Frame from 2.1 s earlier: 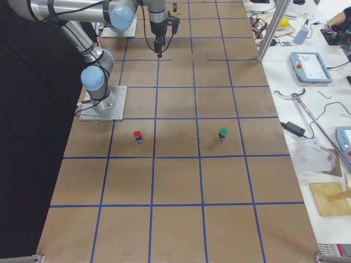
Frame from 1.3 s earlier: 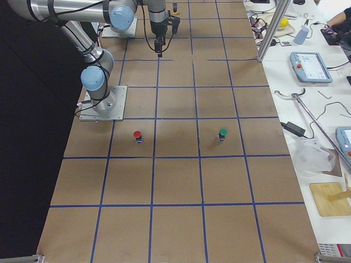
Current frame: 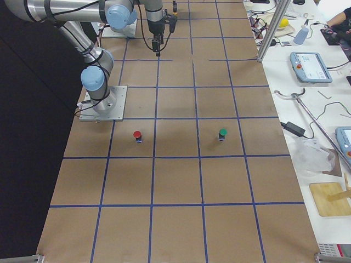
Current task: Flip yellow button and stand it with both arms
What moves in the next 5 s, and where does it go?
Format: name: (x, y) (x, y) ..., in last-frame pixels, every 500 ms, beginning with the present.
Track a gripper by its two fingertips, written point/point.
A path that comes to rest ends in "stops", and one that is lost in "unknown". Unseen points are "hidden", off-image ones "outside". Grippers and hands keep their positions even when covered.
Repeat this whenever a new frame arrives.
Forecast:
yellow push button: (175, 12) (175, 12) (175, 12) hidden hidden (182, 22) (183, 23) (183, 22) (180, 18) (177, 13) hidden
robot's left gripper: outside/(175, 5) (175, 5)/(175, 9) (175, 6)/(176, 10) (176, 6)/(176, 9) (179, 8)/(179, 9) (182, 16)/(182, 15) (183, 22)/(183, 19) (181, 21)/(181, 16) (179, 20)/(179, 14) (177, 16)/(177, 9) (176, 13)/(176, 7)
robot's right gripper: (162, 45)/(159, 56) (162, 45)/(158, 56) (161, 44)/(158, 55) (168, 36)/(165, 48) (171, 35)/(170, 45) (172, 41)/(171, 51) (174, 38)/(173, 49) (183, 29)/(178, 42) (191, 18)/(181, 32) (193, 16)/(181, 28) (192, 13)/(179, 24)

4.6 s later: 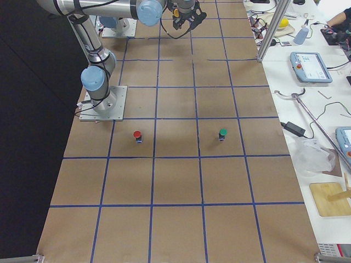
yellow push button: (176, 12) hidden hidden hidden hidden hidden hidden (181, 36) (182, 53) (183, 83) (185, 113)
robot's left gripper: (177, 15)/(177, 9) (177, 13)/(176, 7) (177, 13)/(176, 7) (176, 13)/(176, 7) (177, 13)/(176, 7) (177, 14)/(177, 4) (178, 16)/outside (186, 15)/(185, 5) (190, 8)/(191, 6) outside/(185, 0) outside
robot's right gripper: (193, 16)/(180, 28) (191, 13)/(178, 24) (187, 9)/(173, 20) (185, 10)/(172, 18) (183, 8)/(177, 13) (184, 8)/(177, 12) (186, 8)/(180, 12) (185, 21)/(180, 27) (184, 57)/(183, 64) (184, 86)/(186, 93) (184, 107)/(187, 113)

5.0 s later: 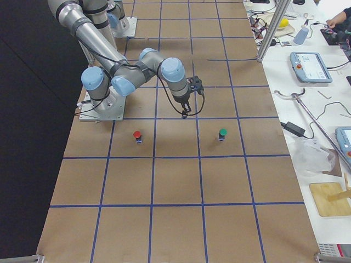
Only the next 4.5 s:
yellow push button: (185, 113) (184, 123) (184, 134) (182, 133) stops
robot's right gripper: (184, 107)/(187, 113) (185, 122)/(188, 128) (182, 127)/(185, 133) (180, 126)/(183, 132) (180, 126)/(182, 133) (178, 124)/(183, 136) (180, 117)/(184, 132) (185, 81)/(186, 95) (185, 41)/(183, 53) (182, 35)/(179, 45)

